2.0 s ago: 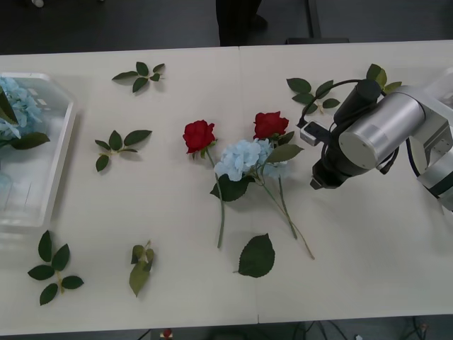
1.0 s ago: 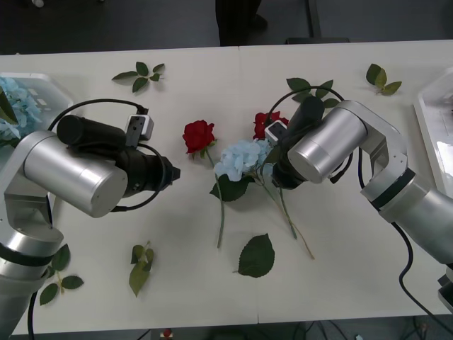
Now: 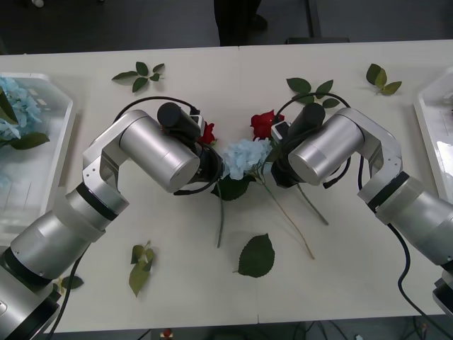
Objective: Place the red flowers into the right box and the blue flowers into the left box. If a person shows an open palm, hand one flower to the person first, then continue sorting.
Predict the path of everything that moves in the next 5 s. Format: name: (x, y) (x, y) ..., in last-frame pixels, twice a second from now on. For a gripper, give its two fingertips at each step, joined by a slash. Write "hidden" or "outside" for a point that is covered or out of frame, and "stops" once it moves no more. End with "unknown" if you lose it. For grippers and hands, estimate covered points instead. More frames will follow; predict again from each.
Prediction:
red rose: (282, 160) (336, 134) (368, 118) hidden hidden hidden hidden hidden hidden hidden hidden
red rose: (207, 171) (207, 171) (206, 171) (202, 171) (216, 135) (231, 99) (243, 70) (250, 64) (256, 57) (260, 54) (259, 52)
robot's left gripper: (223, 170)/(186, 169) (225, 180)/(189, 177) (218, 180)/(197, 178) (208, 179)/(207, 179) (221, 154)/(221, 154) (242, 122)/(242, 122) (269, 82)/(269, 82) (281, 64)/(280, 64) (282, 60)/(281, 60) stops
robot's right gripper: (289, 172)/(289, 171) (319, 148)/(319, 148) (424, 125)/(425, 125) outside outside outside (438, 140)/outside (383, 140)/(396, 136) (335, 146)/(329, 136) (290, 146)/(287, 137) (287, 141)/(287, 141)

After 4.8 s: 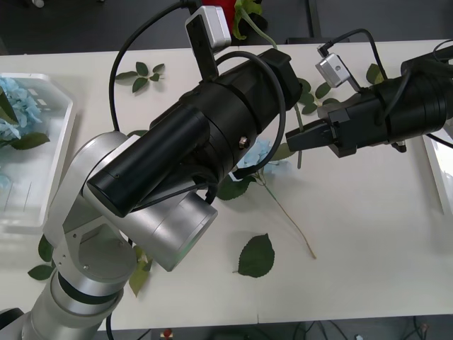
red rose: (260, 53) (258, 51) (282, 58) (374, 82) (419, 76) hidden hidden hidden hidden hidden hidden
robot's left gripper: (282, 60)/(281, 60) (286, 58)/(278, 62) (310, 46)/(258, 71) stops
robot's right gripper: (287, 142)/(286, 139) (286, 142)/(286, 142) (299, 140)/(299, 140) (425, 130)/(426, 130) (448, 128)/(449, 128) (401, 46)/(401, 46) outside outside outside outside (255, 51)/(266, 20)

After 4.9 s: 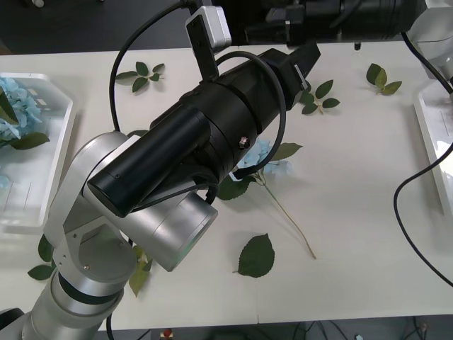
blue hydrangea: (260, 185) (260, 185) (260, 185) (260, 185) (260, 185) (260, 185) (259, 184) (258, 183) (273, 122) (245, 44) (220, 11)
robot's left gripper: (310, 46)/(259, 71) (310, 46)/(259, 71) (310, 47)/(259, 71) (310, 47)/(259, 71) (310, 47)/(259, 71) (311, 47)/(259, 71) (303, 58)/(254, 81) (217, 59)/(175, 75) (172, 109)/(136, 95) (171, 121)/(144, 101) (211, 120)/(181, 106)
robot's right gripper: (246, 27)/outside (283, 108)/(296, 80) (293, 162)/(315, 136) (291, 186)/(316, 163) (288, 200)/(313, 174) (266, 209)/(293, 185) (257, 204)/(278, 190) (267, 195)/(267, 194) (278, 135)/(278, 134) (243, 53)/(243, 53) outside

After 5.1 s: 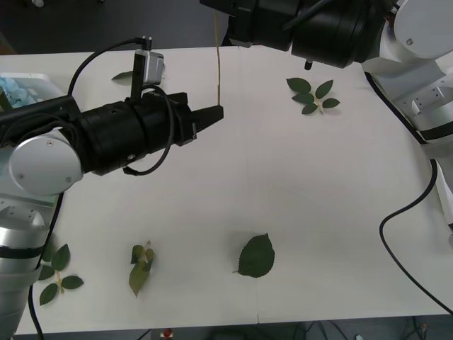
blue hydrangea: (216, 7) (215, 6) (212, 5) (204, 4) (148, 3) (74, 3) hidden hidden hidden hidden hidden
robot's left gripper: (218, 111)/(187, 98) (235, 88)/(212, 81) (223, 83)/(223, 83) (223, 82)/(223, 82) (193, 75)/(193, 75) (38, 113)/(38, 113) outside outside outside outside outside
robot's right gripper: outside outside outside outside (210, 20)/outside (284, 92)/(288, 54) (315, 98)/(311, 53) (326, 103)/(320, 58) (343, 121)/(338, 78) (341, 134)/(336, 92) (337, 140)/(334, 101)

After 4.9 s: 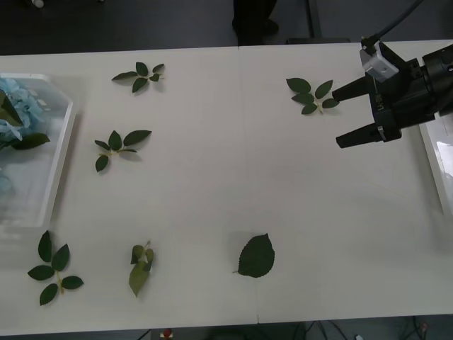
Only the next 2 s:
robot's left gripper: outside (22, 211)/outside (113, 190)/(88, 165) (144, 195)/(121, 152) (143, 194)/(124, 152)

